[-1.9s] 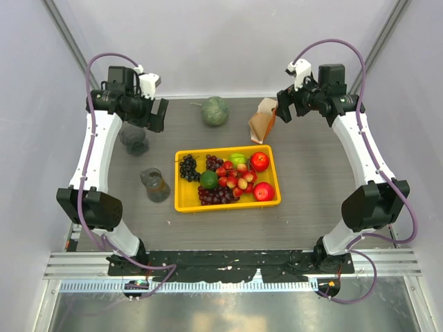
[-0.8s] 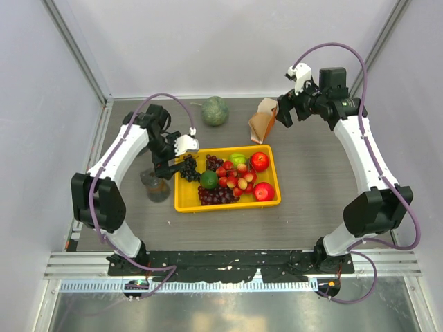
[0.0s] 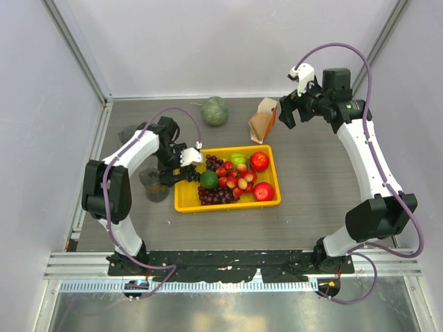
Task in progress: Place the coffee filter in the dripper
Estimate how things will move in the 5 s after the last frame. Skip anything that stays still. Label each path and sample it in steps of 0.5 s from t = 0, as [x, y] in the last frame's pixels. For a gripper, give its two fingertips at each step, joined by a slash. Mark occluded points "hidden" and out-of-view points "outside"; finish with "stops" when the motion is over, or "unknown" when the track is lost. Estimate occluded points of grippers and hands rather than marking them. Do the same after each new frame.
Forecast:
yellow tray of fruit: [227, 178] [242, 180] [254, 181] [254, 181] [255, 181] [279, 179] [318, 177] [333, 176] stops
robot's left gripper: [171, 166]/[172, 187] [180, 167]/[180, 187] [213, 166]/[214, 187] [224, 170]/[227, 192] [190, 181]/[193, 202] [222, 179]/[224, 200] [267, 175]/[270, 196] [262, 170]/[268, 191] [177, 121]/[194, 138] [111, 174]/[129, 187] [129, 178]/[137, 195]
robot's right gripper: [280, 118]/[299, 104] [284, 113]/[304, 99] [303, 98]/[327, 86] [314, 112]/[337, 101] [312, 114]/[336, 102] [314, 117]/[338, 105] [318, 123]/[343, 110] [313, 125]/[337, 113] [306, 119]/[327, 109] [302, 121]/[322, 110] [299, 121]/[319, 111]

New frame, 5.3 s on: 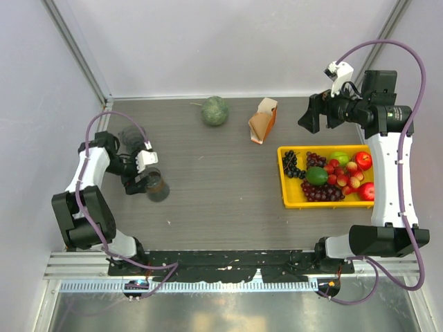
glass carafe: [156, 185] [164, 185] [166, 186] [163, 184] [168, 187] [188, 191] [214, 191] [230, 183] stops
robot's left gripper: [143, 172]/[147, 191] [169, 172]/[172, 190] [176, 167]/[180, 188] [165, 167]/[162, 190] [167, 171]/[162, 189] [189, 177]/[192, 195] [210, 172]/[222, 186] [225, 169]/[238, 183] [224, 167]/[242, 183] [228, 156]/[247, 172] [211, 139]/[218, 147]
robot's right gripper: [299, 122]/[320, 112] [301, 124]/[322, 113] [302, 125]/[323, 113] [301, 125]/[323, 113] [302, 125]/[323, 113] [302, 127]/[324, 116] [302, 131]/[324, 120] stops

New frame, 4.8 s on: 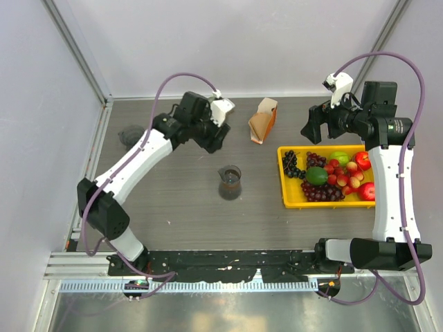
glass carafe: [230, 183] [230, 184] [233, 190] stops
smoky transparent coffee dripper: [134, 140] [134, 140] [134, 140] hidden [134, 140] [134, 140] [134, 140] [134, 140] [134, 140] [138, 137] [153, 133]
robot's left gripper: [212, 138]/[223, 148] [218, 154]/[223, 161] [219, 173]/[224, 181] [153, 136]/[174, 140] [111, 135]/[130, 132] [92, 129]/[108, 134] [97, 128]/[113, 132] [111, 134]/[126, 132] [119, 147]/[133, 141] [126, 142]/[137, 137] [140, 132]/[146, 131]

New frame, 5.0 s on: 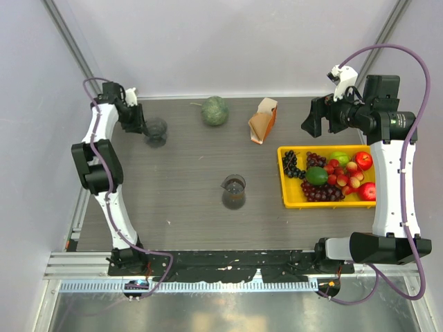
smoky transparent coffee dripper: [155, 132] [163, 135] [171, 135] [196, 147] [206, 155] [211, 156] [213, 157] [214, 158] [228, 137] [222, 125] [216, 135]
robot's left gripper: [142, 132]/[147, 131] [151, 136]/[156, 135] [161, 132]/[162, 132] [192, 135]/[192, 136] [205, 144]/[205, 145] [211, 145]/[210, 145] [212, 145]/[212, 146] [213, 143]/[211, 149] [182, 117]/[187, 131] [195, 129]/[198, 124] [204, 134]/[204, 133]
robot's right gripper: [303, 126]/[325, 117] [303, 127]/[325, 118] [298, 130]/[319, 118] [264, 153]/[272, 126] [243, 153]/[244, 130] [231, 155]/[230, 135] [225, 156]/[224, 142] [224, 153]/[223, 149] [242, 138]/[243, 133] [238, 128]/[240, 124] [233, 135]/[235, 131]

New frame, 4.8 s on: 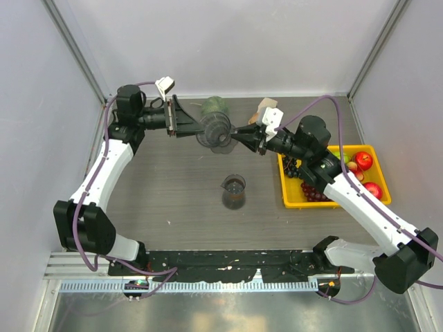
smoky transparent coffee dripper: [216, 132] [217, 142] [216, 153] [217, 152] [220, 150] [235, 155] [233, 165] [233, 172] [234, 176] stops
robot's left gripper: [203, 131]/[204, 127] [204, 137]/[204, 136] [203, 150]/[203, 150] [204, 151]/[205, 151] [205, 148]/[207, 148] [180, 140]/[193, 136] [179, 137]/[192, 146] [191, 148]/[202, 161] stops
robot's right gripper: [233, 133]/[235, 129] [235, 149]/[239, 135] [240, 159]/[241, 139] [235, 160]/[235, 145] [233, 151]/[233, 149] [250, 159]/[250, 156] [247, 173]/[247, 169] [249, 172]/[249, 169] [249, 176]/[249, 173] stops

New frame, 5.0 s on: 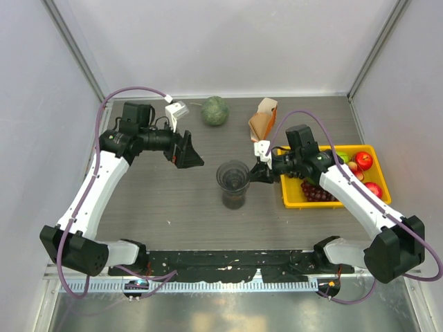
robot's left gripper: [192, 149]/[204, 162] [192, 149]/[204, 162] [195, 151]/[206, 163] [195, 151]/[207, 163] [192, 147]/[205, 159] [183, 134]/[200, 145] [177, 135]/[195, 143] stops
robot's right gripper: [249, 179]/[249, 175] [248, 178]/[248, 174] [250, 176]/[250, 173] [251, 184]/[250, 170] [260, 179]/[261, 154] [264, 121]/[275, 111] [247, 116]/[256, 110] [247, 120]/[254, 115] [247, 123]/[253, 119] stops

